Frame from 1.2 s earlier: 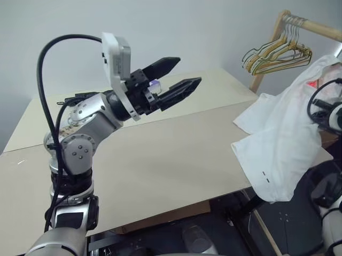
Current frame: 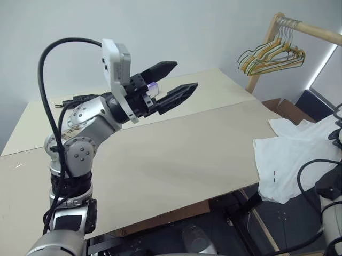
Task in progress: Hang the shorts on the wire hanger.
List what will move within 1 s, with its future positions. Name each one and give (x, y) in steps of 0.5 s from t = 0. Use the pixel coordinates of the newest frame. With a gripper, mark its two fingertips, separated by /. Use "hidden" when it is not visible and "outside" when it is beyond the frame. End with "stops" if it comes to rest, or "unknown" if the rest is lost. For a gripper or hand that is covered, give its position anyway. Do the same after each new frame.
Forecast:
left gripper: (177, 63)/(198, 84) (173, 73)/(193, 94) (164, 90)/(182, 110)

